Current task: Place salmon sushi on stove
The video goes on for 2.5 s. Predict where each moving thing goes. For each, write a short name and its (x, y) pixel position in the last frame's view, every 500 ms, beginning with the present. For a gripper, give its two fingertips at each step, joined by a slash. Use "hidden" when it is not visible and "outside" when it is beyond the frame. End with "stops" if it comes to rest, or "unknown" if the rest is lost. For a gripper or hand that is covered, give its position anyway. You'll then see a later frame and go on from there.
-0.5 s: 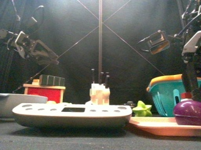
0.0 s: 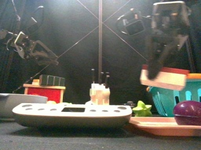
red and cream salmon sushi toy: (164, 78) (133, 81) (101, 85) (84, 90) (84, 95) (84, 98)
right gripper: (151, 79)/(153, 76) (120, 83)/(122, 81) (88, 87)/(92, 85) (71, 93)/(75, 90) (71, 95)/(77, 93) (72, 96)/(79, 95)

